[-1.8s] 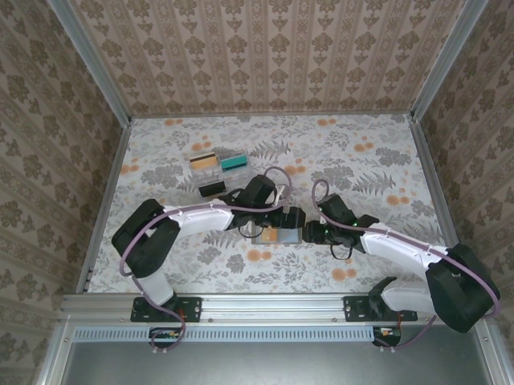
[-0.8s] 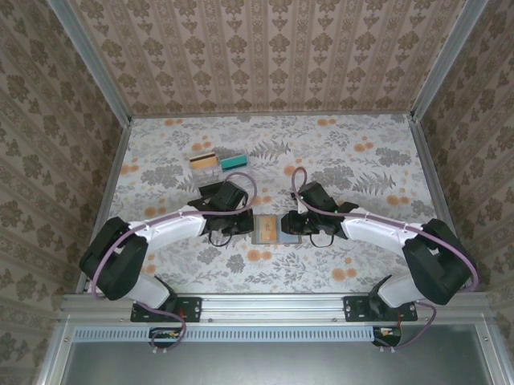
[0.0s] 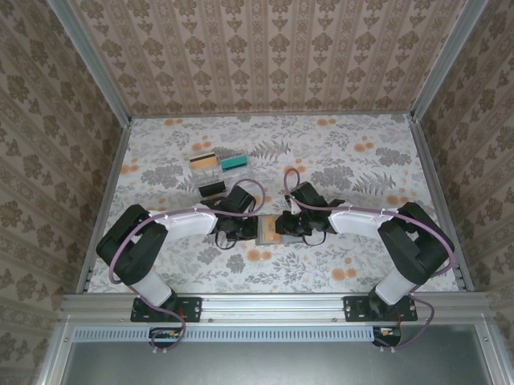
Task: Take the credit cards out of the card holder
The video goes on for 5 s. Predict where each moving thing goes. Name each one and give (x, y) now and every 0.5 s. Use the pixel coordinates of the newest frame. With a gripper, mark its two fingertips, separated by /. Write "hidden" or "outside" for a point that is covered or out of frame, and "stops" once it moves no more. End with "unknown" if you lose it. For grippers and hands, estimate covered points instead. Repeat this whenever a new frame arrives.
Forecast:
orange credit card: (271, 229) (272, 229) (272, 228) (274, 227) (277, 227) (277, 227) (283, 226) (293, 223) (287, 214) (275, 197) (274, 194)
robot's left gripper: (254, 235)/(254, 235) (254, 235)/(254, 235) (255, 235)/(255, 235) (255, 235)/(256, 235) (255, 235)/(256, 235) (256, 235)/(256, 235) (256, 235)/(256, 235) (251, 231)/(259, 230) (249, 199)/(259, 194) (259, 192)/(264, 187) (266, 195)/(270, 191)
robot's right gripper: (277, 230)/(281, 230) (278, 231)/(282, 231) (278, 230)/(280, 230) (285, 228)/(285, 229) (283, 227)/(288, 228) (282, 229)/(284, 230) (292, 228)/(292, 228) (301, 222)/(301, 223) (293, 212)/(293, 212) (285, 198)/(285, 198) (283, 196)/(283, 196)

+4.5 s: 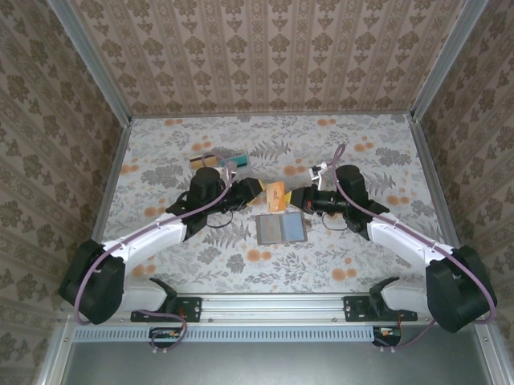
orange credit card: (275, 197) (274, 194) (262, 192) (250, 191) hidden hidden hidden hidden hidden (206, 160) (206, 160)
robot's left gripper: (259, 192)/(264, 187) (266, 195)/(270, 191) (269, 191)/(269, 191) (254, 186)/(254, 186) (219, 180)/(219, 180) (206, 171)/(206, 171) (204, 156)/(204, 157) (204, 160)/(204, 160) (206, 159)/(206, 159) (206, 157)/(206, 160) (203, 151)/(206, 158)
robot's right gripper: (285, 198)/(285, 199) (283, 196)/(283, 196) (281, 196)/(286, 200) (285, 196)/(300, 204) (288, 194)/(305, 200) (290, 193)/(307, 199) (287, 188)/(304, 193) (284, 187)/(301, 193) stops

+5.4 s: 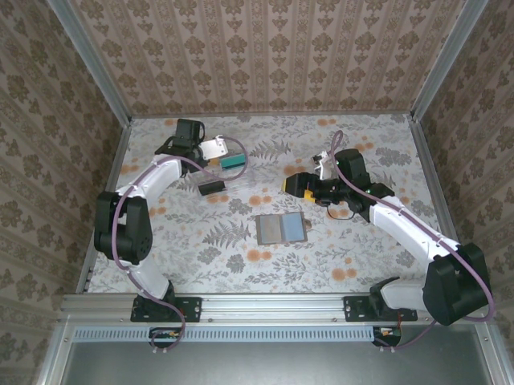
robot's left gripper: (200, 149)/(203, 156) (196, 137)/(202, 148) (174, 126)/(204, 142) (194, 177)/(212, 178) (238, 216)/(247, 214) (257, 226)/(264, 224) (262, 229)/(269, 228) (267, 228)/(276, 226) (276, 225)/(287, 223) (288, 221)/(298, 219) (283, 226)/(294, 224)
robot's right gripper: (283, 187)/(299, 194) (283, 187)/(300, 194) (280, 192)/(299, 197) (286, 210)/(295, 210) (297, 229)/(303, 229) (296, 229)/(301, 230) (296, 229)/(301, 230) (296, 229)/(301, 230) (296, 229)/(301, 230) (307, 225)/(315, 226) (308, 235)/(314, 236)

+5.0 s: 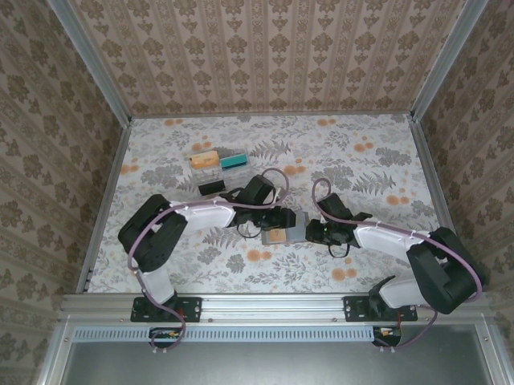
orange card with black stripe: (277, 229) (277, 229) (277, 229) (278, 228) (284, 227) (291, 227) stops
robot's left gripper: (284, 225)/(295, 224) (265, 230)/(277, 228) (265, 230)/(277, 228) (267, 233)/(279, 230) (279, 225)/(292, 224) (292, 222)/(304, 221) (277, 225)/(285, 223) (280, 221)/(285, 219) (280, 226)/(285, 224) stops
robot's right gripper: (308, 235)/(314, 236) (308, 235)/(313, 236) (307, 234)/(312, 236) (307, 234)/(312, 235) (307, 234)/(312, 235) (312, 233)/(317, 235) (311, 224)/(315, 225) (303, 229)/(304, 229) stops

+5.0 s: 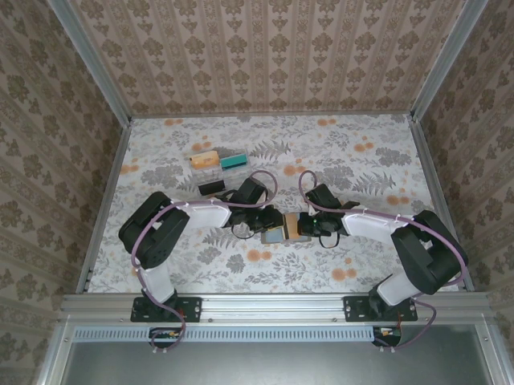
orange card with black stripe: (292, 226) (292, 226) (286, 226) (280, 226) (273, 226) (255, 213) (222, 187) hidden hidden hidden hidden
robot's left gripper: (278, 226)/(282, 224) (279, 228)/(283, 227) (283, 227)/(285, 226) (278, 227)/(279, 226) (266, 226)/(268, 226) (252, 211)/(252, 211) (213, 181)/(213, 182) (203, 163)/(203, 163) stops
robot's right gripper: (300, 229)/(300, 229) (299, 229)/(300, 229) (299, 229)/(300, 229) (299, 229)/(300, 229) (299, 229)/(300, 229) (294, 221)/(302, 221) (286, 199)/(311, 200) (291, 194)/(316, 194) (297, 188)/(323, 190) stops

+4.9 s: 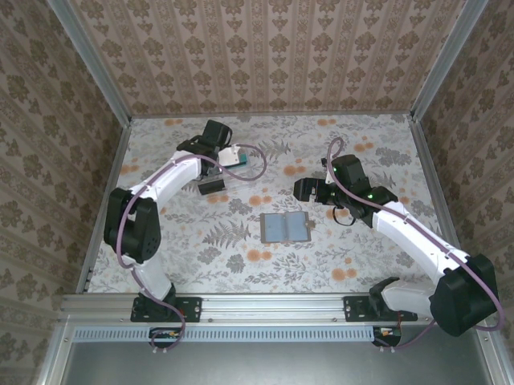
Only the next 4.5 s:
robot's left gripper: (206, 161)/(206, 161) (202, 161)/(202, 161) (201, 158)/(202, 162) (195, 150)/(198, 158) (196, 144)/(200, 153) (175, 150)/(204, 161) (143, 196)/(174, 191) (145, 193)/(173, 188) (152, 186)/(179, 184) (155, 184)/(183, 183)
robot's right gripper: (297, 188)/(323, 191) (297, 189)/(322, 191) (297, 189)/(322, 192) (296, 189)/(321, 192) (296, 190)/(321, 192) (304, 185)/(331, 188) (332, 182)/(362, 181) (348, 177)/(377, 178) (346, 178)/(374, 179) (345, 177)/(373, 178)

